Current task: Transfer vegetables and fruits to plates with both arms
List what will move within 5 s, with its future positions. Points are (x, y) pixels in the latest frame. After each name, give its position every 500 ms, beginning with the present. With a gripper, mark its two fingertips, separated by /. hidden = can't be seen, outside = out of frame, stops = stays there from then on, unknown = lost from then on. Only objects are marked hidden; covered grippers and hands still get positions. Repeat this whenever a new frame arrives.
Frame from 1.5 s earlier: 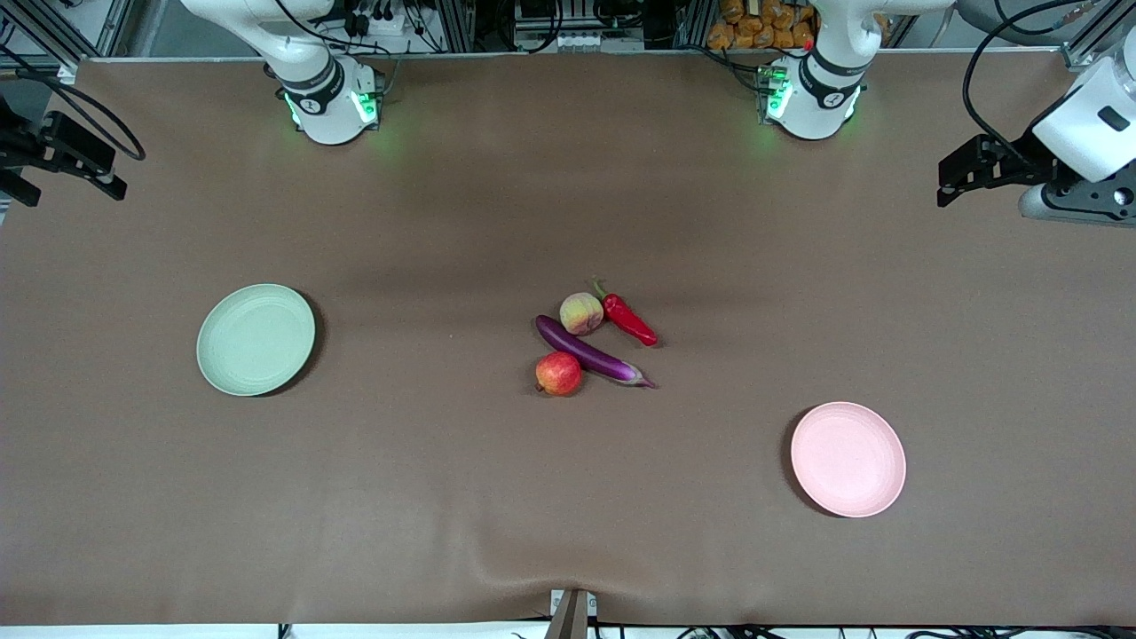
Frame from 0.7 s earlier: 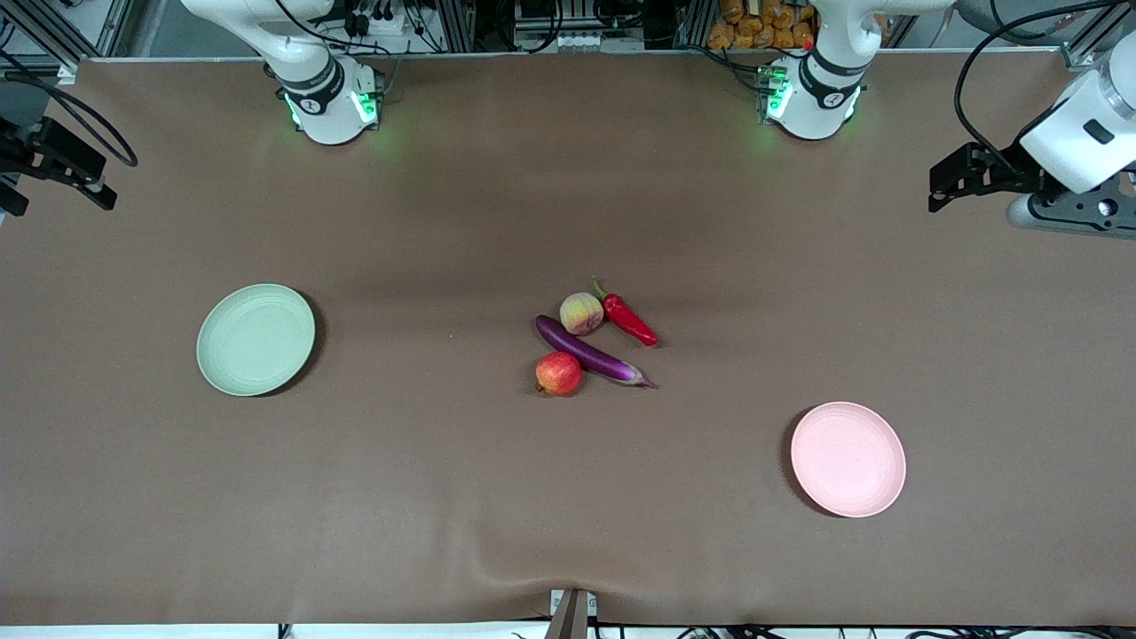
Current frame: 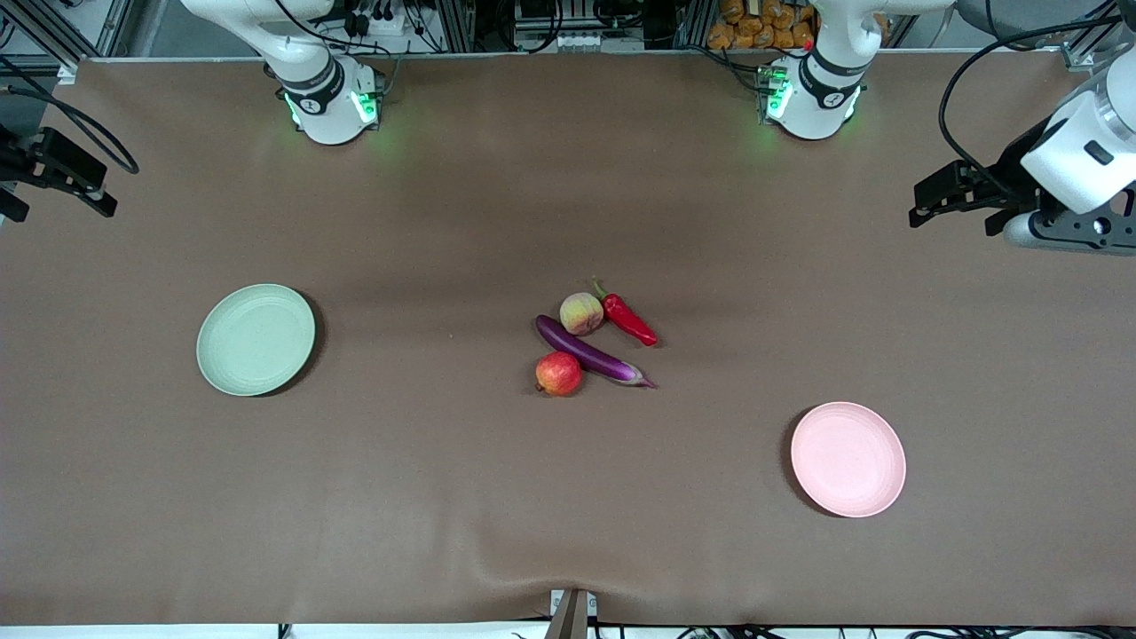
robot's left gripper: (913, 223)/(983, 229) (879, 243)/(944, 248) (745, 262)/(806, 260) (654, 288)/(709, 277) (623, 317)/(671, 298) (612, 346)/(650, 318) (624, 349)/(660, 320) (622, 342)/(657, 314) (616, 336)/(650, 307) (627, 332)/(643, 316) (669, 318)/(680, 306)
robot's right gripper: (30, 216)/(112, 211) (16, 220)/(98, 217) (27, 229)/(108, 226) (28, 232)/(108, 229) (29, 235)/(108, 231) (30, 235)/(109, 232) (42, 243)/(119, 238) (36, 236)/(113, 233) (57, 247)/(130, 243) (105, 275)/(174, 270) (198, 285)/(257, 280)

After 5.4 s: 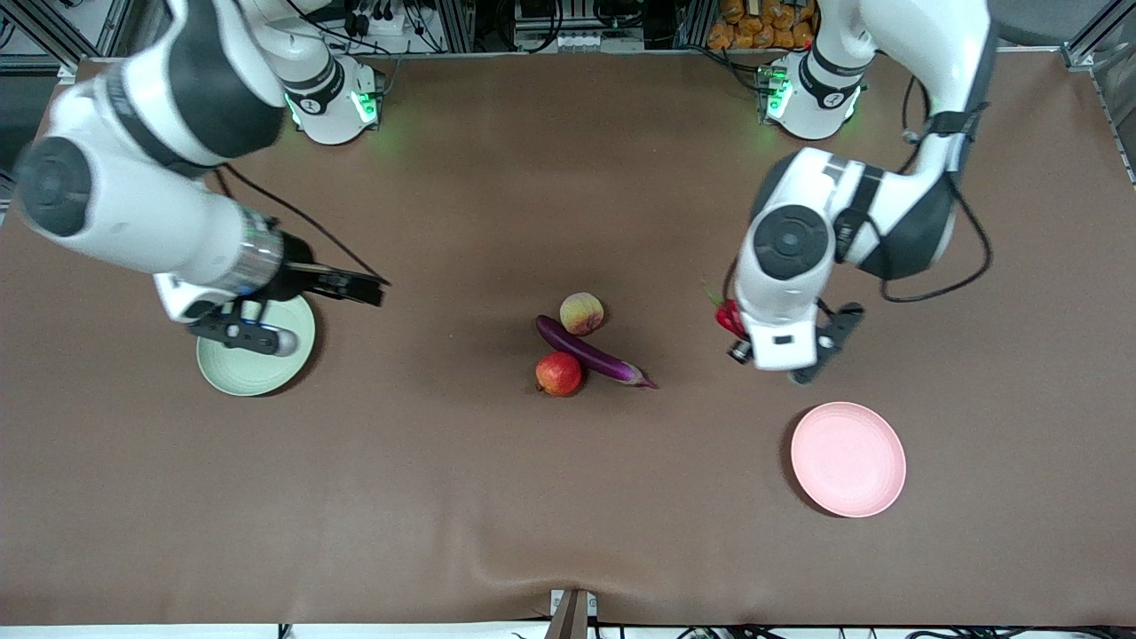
red chili pepper: (738, 327) (819, 379) (842, 433) (835, 453) (831, 464) stops
red pomegranate: (557, 373) (557, 373) (557, 373) (557, 373) (557, 373) (505, 373) (352, 365) (276, 329) (247, 305) stops
purple eggplant: (591, 355) (591, 355) (591, 355) (591, 355) (591, 355) (591, 355) (591, 355) (591, 355) (591, 355) (591, 355) (621, 368)
robot's left gripper: (752, 346)/(764, 332) (835, 398)/(847, 385) (850, 454)/(863, 444) (836, 470)/(848, 461) (850, 480)/(879, 457) (825, 485)/(865, 455) (762, 478)/(791, 440) (615, 412)/(640, 373) (584, 380)/(607, 343) (588, 378)/(609, 344) (605, 383)/(613, 367)
robot's right gripper: (323, 286)/(378, 298) (467, 323)/(514, 345) (525, 355)/(562, 382) (527, 361)/(562, 388) (541, 365)/(569, 387) (493, 367)/(523, 393) (315, 367)/(355, 380) (256, 337)/(295, 337) (213, 304)/(248, 302) (220, 308)/(255, 306) (200, 325)/(246, 321)

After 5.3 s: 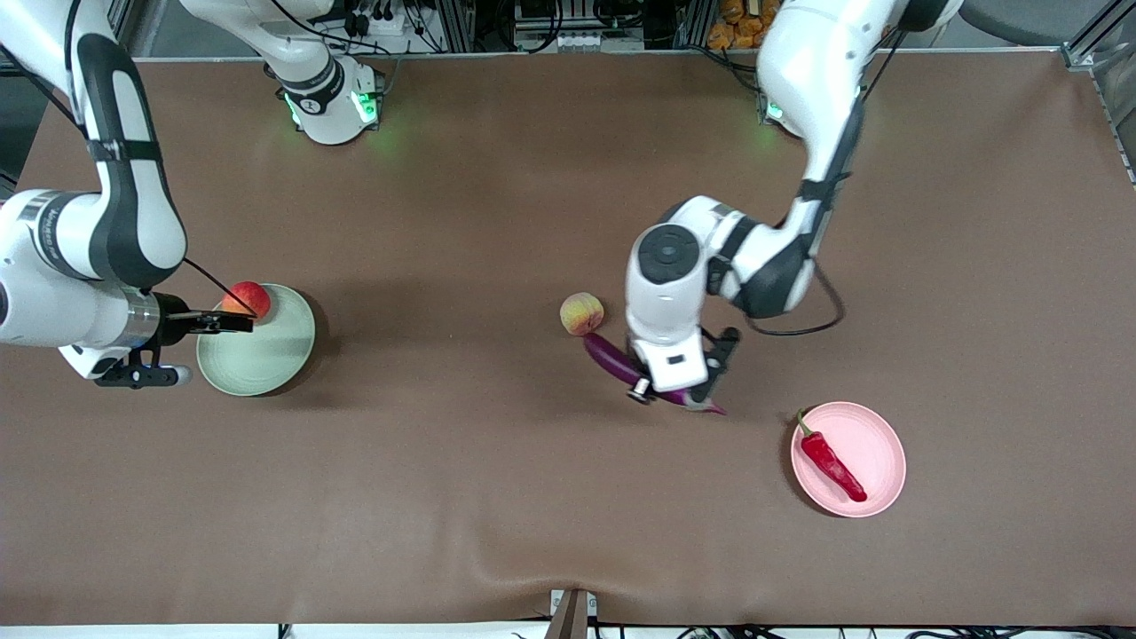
purple eggplant: (648, 380) (769, 401) (833, 414) (860, 425) (852, 433) (859, 437) (863, 440) (857, 449) stops
yellow-pink peach: (580, 314) (580, 314) (580, 314) (580, 315) (579, 316) (563, 321) (448, 338) (317, 349) (279, 351) (264, 351) (264, 351)
robot's left gripper: (652, 397)/(662, 381) (772, 424)/(786, 409) (845, 432)/(863, 423) (863, 449)/(878, 439) (848, 452)/(862, 442) (857, 456)/(871, 445) (863, 459)/(877, 448) (849, 470)/(884, 443) (850, 475)/(887, 447) (860, 483)/(897, 454) (872, 463)/(912, 433)
robot's right gripper: (202, 326)/(251, 326) (345, 308)/(391, 324) (507, 290)/(545, 318) (557, 293)/(586, 328) (570, 287)/(600, 319) (565, 303)/(588, 326) (440, 322)/(472, 341) (285, 344)/(322, 353) (237, 343)/(274, 347) (242, 347)/(283, 351) (210, 348)/(261, 353)

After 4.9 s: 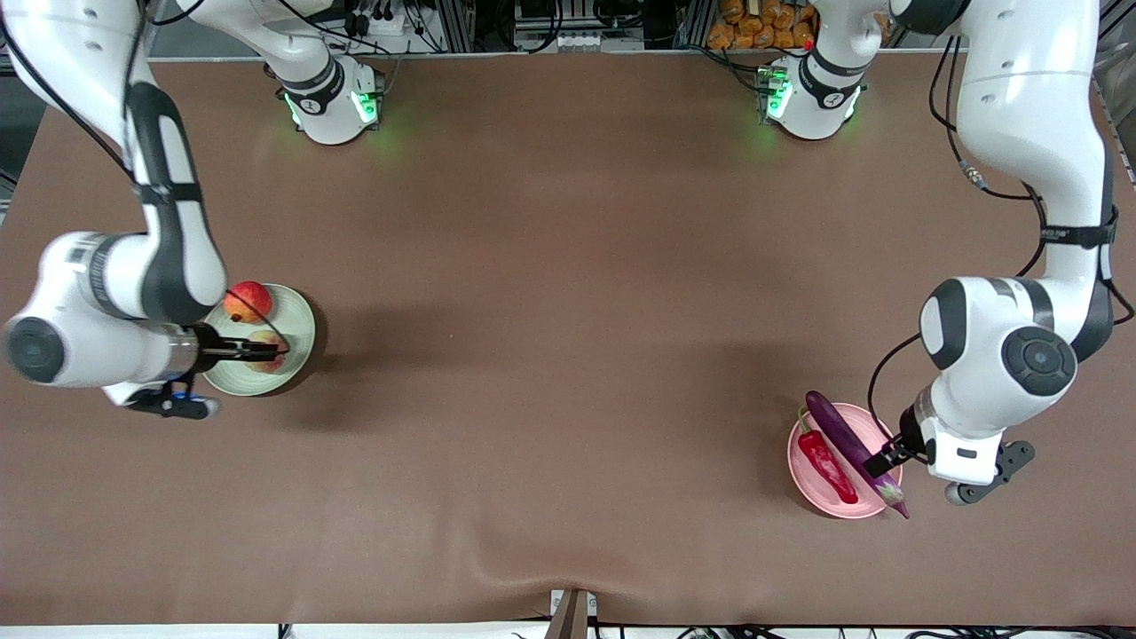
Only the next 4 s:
robot's left gripper: (872, 471)/(911, 440) (870, 409)/(916, 385) (873, 352)/(931, 345) (889, 297)/(952, 298) (930, 259)/(1000, 259) (952, 223)/(1028, 225) (956, 217)/(1032, 217) (948, 223)/(1024, 225) (945, 229)/(1021, 230)
robot's right gripper: (226, 343)/(274, 349) (142, 338)/(204, 338) (78, 267)/(153, 263) (74, 205)/(149, 204) (69, 203)/(145, 200) stops

